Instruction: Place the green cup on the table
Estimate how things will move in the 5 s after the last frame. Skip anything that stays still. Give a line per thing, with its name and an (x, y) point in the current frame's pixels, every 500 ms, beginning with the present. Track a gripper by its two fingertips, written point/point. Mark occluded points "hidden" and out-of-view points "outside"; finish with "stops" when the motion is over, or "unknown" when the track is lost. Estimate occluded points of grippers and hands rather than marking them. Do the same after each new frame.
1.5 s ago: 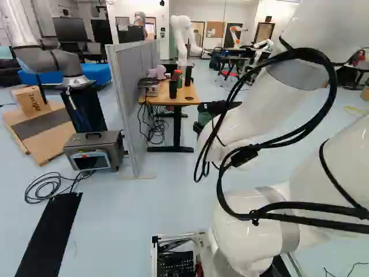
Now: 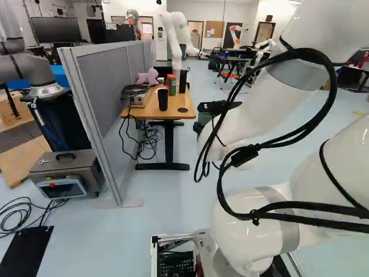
green cup: (206, 126) (206, 126) (206, 122) (206, 111) (206, 102) (206, 97) hidden hidden hidden hidden hidden
robot gripper: (198, 126)/(214, 126) (198, 126)/(214, 126) (198, 122)/(214, 122) (199, 112)/(213, 112) (200, 103)/(213, 103) (200, 97)/(213, 97) (198, 96)/(211, 96) (195, 98)/(207, 98) (191, 100)/(203, 100) (189, 103)/(200, 103) (186, 105)/(197, 105)

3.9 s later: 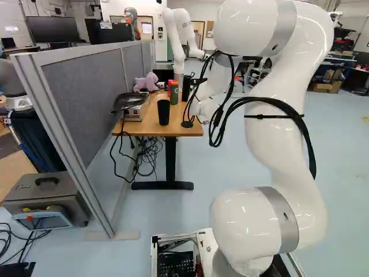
robot gripper: (192, 100)/(204, 100) (189, 102)/(201, 102) (186, 105)/(198, 105) (184, 105)/(198, 105) (181, 104)/(200, 104) (179, 104)/(203, 104) (180, 106)/(204, 106) (181, 108)/(205, 108) (182, 110)/(207, 110) (182, 111)/(208, 111) (183, 115)/(210, 115)

